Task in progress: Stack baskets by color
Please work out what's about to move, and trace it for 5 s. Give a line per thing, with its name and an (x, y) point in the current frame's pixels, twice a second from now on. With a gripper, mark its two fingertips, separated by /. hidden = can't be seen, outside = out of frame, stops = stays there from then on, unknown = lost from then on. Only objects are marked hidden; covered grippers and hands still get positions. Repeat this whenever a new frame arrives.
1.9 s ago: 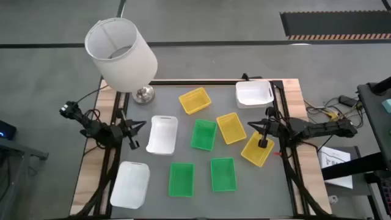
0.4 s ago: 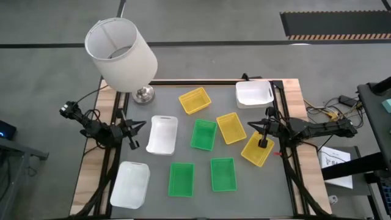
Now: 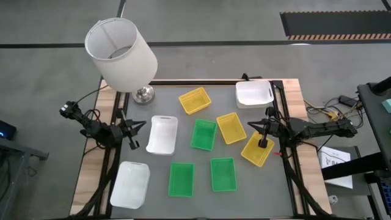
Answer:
left gripper: (147, 122)/(147, 122) (147, 122)/(147, 122) (147, 122)/(147, 122) (147, 122)/(147, 122) (147, 122)/(147, 122) (146, 121)/(146, 122) (145, 121)/(145, 122) (137, 120)/(137, 121) (129, 116)/(129, 117) (131, 121)/(131, 122) (129, 127)/(129, 128)
right gripper: (247, 123)/(247, 123) (247, 123)/(247, 123) (247, 123)/(247, 123) (247, 123)/(247, 123) (247, 123)/(247, 123) (248, 119)/(248, 121) (252, 110)/(251, 111) (254, 106)/(254, 107) (252, 106)/(251, 108) (249, 107)/(249, 108) (243, 110)/(243, 111)

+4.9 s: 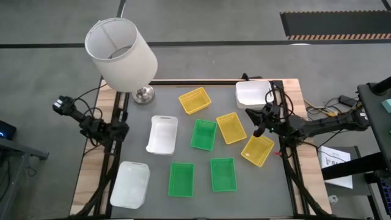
yellow basket: (231, 128) (231, 128) (231, 128) (231, 128) (231, 128) (231, 128) (228, 126) (226, 124) (222, 119) (213, 110) (205, 102)
right gripper: (246, 109)/(245, 110) (233, 114)/(233, 115) (222, 122)/(222, 124) (216, 122)/(219, 130) (214, 124)/(219, 133) (214, 125)/(220, 134) (217, 128)/(219, 131) (217, 128)/(218, 129) (215, 125)/(216, 126) (211, 118)/(211, 119) (206, 111)/(207, 113)

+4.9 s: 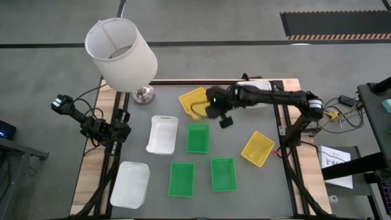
yellow basket: (206, 103) (201, 98) (197, 94) (197, 94) (197, 95) (196, 99) stops
left gripper: (131, 128)/(131, 129) (131, 128)/(131, 129) (131, 128)/(131, 129) (131, 128)/(131, 129) (131, 128)/(131, 129) (131, 128)/(131, 129) (132, 128)/(132, 129) (131, 128)/(131, 129) (133, 129)/(133, 130) (141, 133)/(141, 135) (160, 139)/(160, 141)
right gripper: (207, 112)/(208, 114) (204, 107)/(205, 109) (202, 103)/(202, 105) (202, 103)/(202, 105) (202, 104)/(203, 105) (201, 106)/(202, 109) (201, 103)/(203, 112) (205, 126)/(206, 134) (213, 137)/(212, 145) (222, 139)/(218, 148) (229, 138)/(223, 147)

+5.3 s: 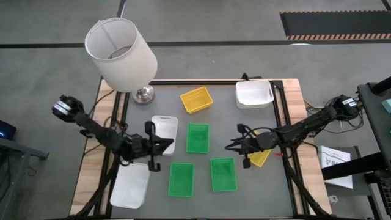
green basket: (197, 138) (197, 138) (197, 138) (197, 138) (197, 138) (198, 139) (198, 142) (198, 144) (194, 155) (186, 172) (180, 175)
left gripper: (173, 139)/(173, 141) (189, 145)/(189, 146) (204, 150)/(204, 151) (203, 147)/(203, 154) (200, 146)/(199, 156) (198, 149)/(198, 156) (198, 153)/(198, 158) (198, 158)/(198, 160) (193, 170)/(193, 171) (185, 187)/(185, 188) (180, 191)/(180, 192)
right gripper: (230, 140)/(224, 148) (230, 142)/(227, 148) (230, 144)/(230, 148) (233, 143)/(233, 148) (235, 142)/(235, 146) stops

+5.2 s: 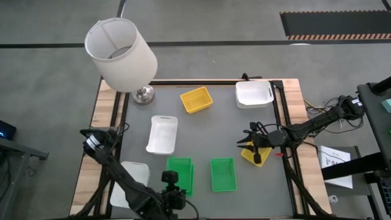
left gripper: (178, 191)/(178, 193) (180, 192)/(180, 194) (181, 193)/(181, 194) (182, 190)/(182, 192) (183, 187)/(182, 191) (185, 184)/(183, 191) (189, 177)/(186, 188) (203, 163)/(198, 174) (202, 165)/(197, 176) (195, 160)/(191, 171) (183, 154)/(180, 164)
right gripper: (236, 142)/(236, 146) (236, 142)/(236, 146) (236, 142)/(236, 146) (236, 142)/(236, 146) (236, 142)/(236, 146) (235, 142)/(235, 146) (235, 144)/(235, 148) (238, 151)/(239, 155) (243, 153)/(244, 157) (241, 151)/(242, 156) (240, 148)/(240, 154)

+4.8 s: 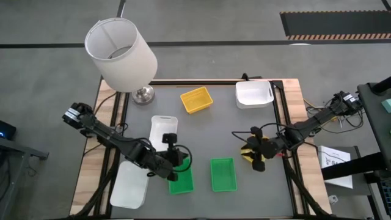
white basket: (162, 135) (162, 135) (162, 135) (162, 135) (165, 134) (177, 131) (197, 140) (210, 148) (214, 153) (214, 150) (213, 147)
left gripper: (187, 155)/(184, 166) (177, 152)/(175, 163) (167, 149)/(166, 160) (162, 149)/(161, 158) (162, 151)/(162, 153) (172, 149)/(172, 151) (186, 158)/(185, 160) (195, 165)/(195, 166) (199, 169)/(199, 170) (201, 167)/(200, 168) (202, 165)/(201, 167)
right gripper: (240, 149)/(241, 155) (240, 147)/(240, 154) (240, 145)/(239, 154) (240, 145)/(239, 153) (240, 145)/(239, 153) (239, 145)/(239, 154) (233, 145)/(235, 156) (225, 147)/(229, 159) (216, 151)/(221, 164) (215, 152)/(219, 165) (213, 153)/(217, 166)

